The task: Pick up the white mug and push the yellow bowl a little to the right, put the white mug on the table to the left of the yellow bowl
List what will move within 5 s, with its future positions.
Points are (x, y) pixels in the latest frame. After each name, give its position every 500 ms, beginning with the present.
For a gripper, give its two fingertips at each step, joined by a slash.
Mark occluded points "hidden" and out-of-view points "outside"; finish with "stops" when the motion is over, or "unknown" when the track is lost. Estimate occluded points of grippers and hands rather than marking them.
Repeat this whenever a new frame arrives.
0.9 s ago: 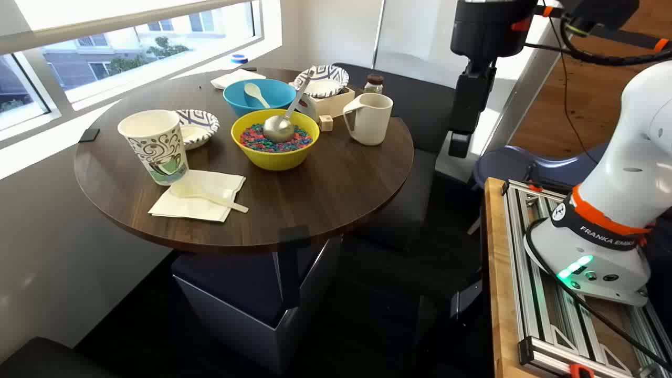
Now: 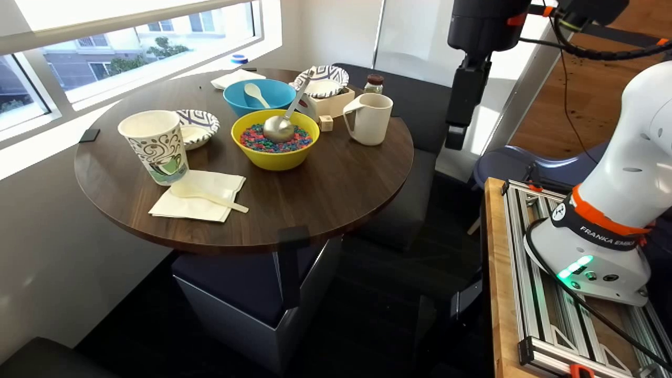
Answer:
white mug: (369, 119) (369, 119) (369, 119) (369, 119) (369, 119) (371, 120) (366, 119) (353, 121) (343, 126) (328, 129) (281, 135)
gripper: (463, 119)/(453, 147) (432, 73)/(430, 94) (397, 69)/(395, 85) (390, 89)/(386, 106) (379, 103)/(375, 118) (373, 116)/(372, 121) (372, 119)/(371, 120) (361, 116)/(361, 117) (353, 123)/(354, 124) (351, 123)/(352, 124) (296, 128)/(296, 129)

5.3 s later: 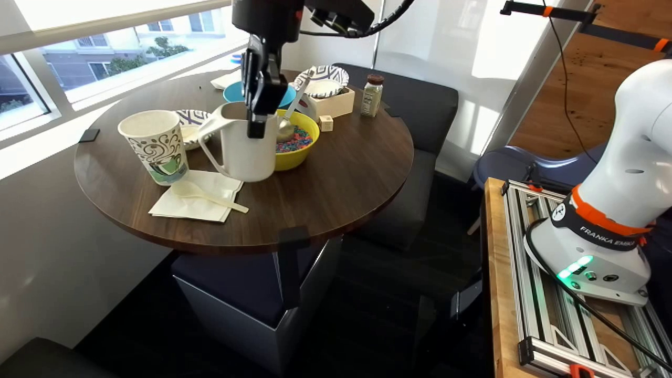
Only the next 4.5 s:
white mug: (244, 142) (232, 141) (221, 141) (214, 140) (223, 141) (237, 144) (240, 135) (239, 131) stops
yellow bowl: (275, 140) (277, 139) (278, 138) (281, 137) (288, 136) (297, 135) (303, 133) stops
metal ladle: (286, 116) (286, 115) (287, 115) (289, 114) (296, 113) (303, 112) (307, 111) stops
gripper: (255, 135)/(256, 137) (221, 145)/(222, 146) (221, 145)/(221, 147) (220, 138)/(221, 140) (229, 138)/(230, 139) (244, 143)/(244, 145) (246, 132)/(246, 134) (244, 123)/(244, 127) (239, 112)/(243, 130) (271, 62)/(263, 83)

